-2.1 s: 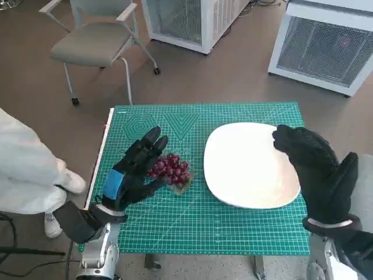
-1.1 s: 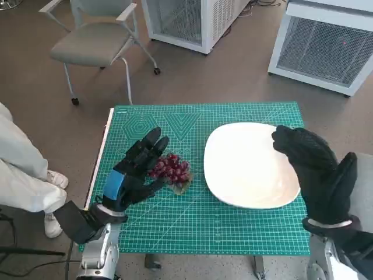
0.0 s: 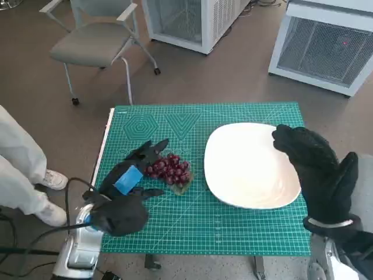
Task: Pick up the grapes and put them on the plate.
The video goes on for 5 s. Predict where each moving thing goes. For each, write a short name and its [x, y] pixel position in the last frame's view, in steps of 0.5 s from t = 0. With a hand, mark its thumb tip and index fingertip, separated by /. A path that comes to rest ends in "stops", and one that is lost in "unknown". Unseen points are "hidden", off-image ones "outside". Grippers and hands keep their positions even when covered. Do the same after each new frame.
bunch of red grapes: [164, 172] [164, 172] [164, 172] [161, 171] [159, 171] [159, 170] [160, 169] hidden [161, 164] [168, 151] [175, 135]
left robot hand: [163, 192]/[168, 140] [166, 190]/[174, 137] [172, 187]/[179, 138] [169, 184]/[181, 143] [167, 181]/[181, 148] [165, 179]/[179, 150] [164, 177]/[177, 149] [163, 176]/[176, 150] [165, 173]/[178, 148] [173, 158]/[188, 131] [181, 139]/[198, 113]
human hand: outside outside outside outside outside outside [3, 98]/[9, 101] [10, 99]/[20, 106] [15, 102]/[27, 110] [16, 104]/[27, 111] [17, 105]/[28, 112]

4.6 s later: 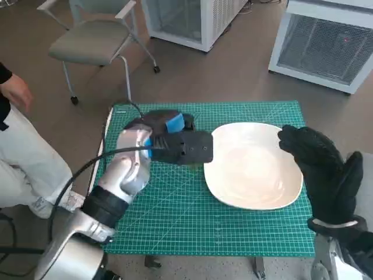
bunch of red grapes: [170, 148] [176, 132] [193, 136] [234, 140] [255, 149] [258, 149] [255, 154] [254, 160] [252, 164] [252, 172] [253, 172]
left robot hand: [175, 154]/[190, 127] [183, 135]/[200, 110] [200, 138]/[216, 113] [244, 143]/[261, 118] [265, 153]/[282, 127] [268, 153]/[287, 128] [265, 157]/[283, 130] [265, 160]/[289, 129] [266, 157]/[293, 122] [261, 150]/[284, 108] [258, 145]/[276, 96]
right robot hand: [357, 153]/[285, 127] [358, 153]/[286, 126] [360, 153]/[287, 125] [370, 157]/[293, 125] [372, 169]/[302, 130] [372, 171]/[305, 130] [372, 170]/[304, 129] [372, 169]/[304, 130] [372, 167]/[302, 131] [371, 163]/[298, 130] [370, 160]/[297, 128]

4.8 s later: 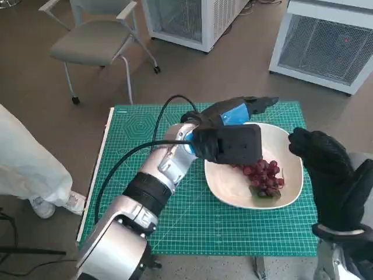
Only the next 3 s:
left robot hand: [256, 148]/[278, 100] [261, 141]/[273, 90] [210, 150]/[221, 108] [169, 159]/[178, 124] [170, 166]/[175, 129] [168, 169]/[174, 129] [167, 169]/[173, 129]
right robot hand: [369, 160]/[297, 129] [371, 159]/[297, 127] [370, 158]/[296, 127] [369, 157]/[295, 126] [366, 156]/[293, 127] [364, 155]/[291, 127] [363, 155]/[290, 127]

